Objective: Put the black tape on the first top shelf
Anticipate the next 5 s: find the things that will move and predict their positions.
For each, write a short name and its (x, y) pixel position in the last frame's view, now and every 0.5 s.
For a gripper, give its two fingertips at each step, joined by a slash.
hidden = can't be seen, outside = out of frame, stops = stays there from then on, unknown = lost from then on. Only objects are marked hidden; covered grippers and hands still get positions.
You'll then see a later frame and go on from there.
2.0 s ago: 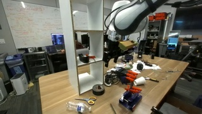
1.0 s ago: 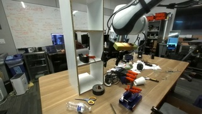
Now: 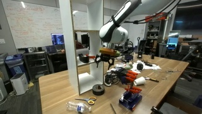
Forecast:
black tape roll: (98, 90) (98, 90) (98, 90) (98, 90) (98, 90) (98, 90) (99, 90) (99, 87) (104, 81) (109, 76) (110, 58)
gripper: (108, 69)/(98, 68) (109, 76)/(100, 75) (109, 82)/(100, 80) (108, 87)/(100, 85) (108, 90)/(100, 89) (107, 93)/(100, 92) (105, 92)/(102, 92) (106, 89)/(103, 89) (111, 86)/(108, 86) (118, 78)/(114, 78) (119, 61)/(116, 61)

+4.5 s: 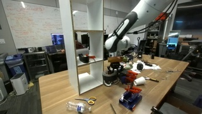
black tape roll: (110, 76) (111, 57) (111, 38) (107, 27) (100, 22) (91, 20) (86, 23) (86, 25) (85, 28) stops
gripper: (118, 77)/(114, 77) (119, 60)/(116, 60) (120, 41)/(116, 40) (116, 27)/(112, 26) (108, 26)/(104, 25) (98, 25)/(95, 24) (93, 27)/(90, 26) (93, 27)/(89, 26) (95, 26)/(87, 23) (97, 27)/(88, 25) (98, 25)/(89, 23)

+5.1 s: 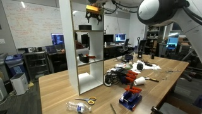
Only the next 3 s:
gripper: (98, 25)/(89, 23) (100, 21)/(91, 20) (107, 22)/(97, 21) (115, 22)/(104, 22) (124, 28)/(116, 28) (139, 39)/(132, 41) (155, 52)/(148, 55)

